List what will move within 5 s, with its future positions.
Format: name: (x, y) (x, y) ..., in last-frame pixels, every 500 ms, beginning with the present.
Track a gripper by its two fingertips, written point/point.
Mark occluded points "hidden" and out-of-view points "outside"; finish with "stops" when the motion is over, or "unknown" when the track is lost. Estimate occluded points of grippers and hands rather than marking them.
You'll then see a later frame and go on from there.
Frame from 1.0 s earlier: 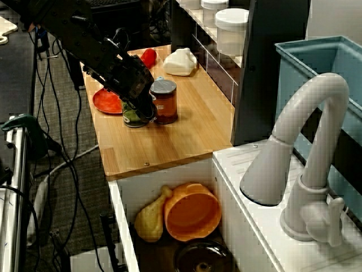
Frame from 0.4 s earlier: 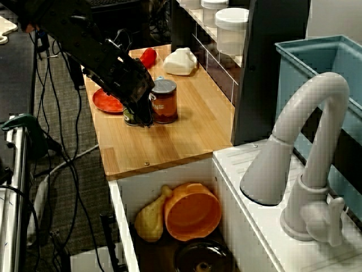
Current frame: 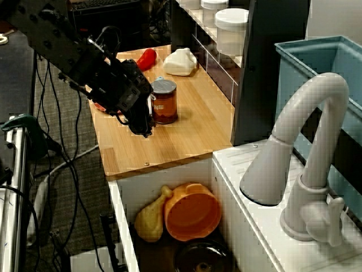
orange-red can with grey lid: (164, 101) (164, 101) (164, 101) (164, 101) (164, 101) (164, 101) (164, 100) (165, 95) stops
black robot gripper: (145, 137)/(150, 134) (159, 154)/(165, 151) (164, 160)/(170, 158) (161, 161)/(167, 159) (165, 145)/(169, 143) (166, 138)/(170, 136) (167, 142)/(171, 141) (179, 140)/(183, 138) (186, 137)/(191, 135) (184, 130)/(188, 128) (183, 121)/(188, 119)

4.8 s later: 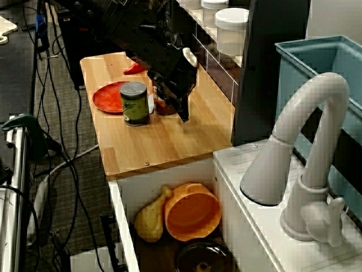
black robot gripper: (183, 122)/(188, 120) (183, 119)/(188, 117) (187, 110)/(192, 108) (190, 102)/(195, 100) (184, 96)/(189, 94) (178, 91)/(184, 89) (179, 88)/(184, 85) (176, 85)/(182, 83) (177, 86)/(182, 84) (177, 88)/(182, 85) (174, 91)/(179, 88)

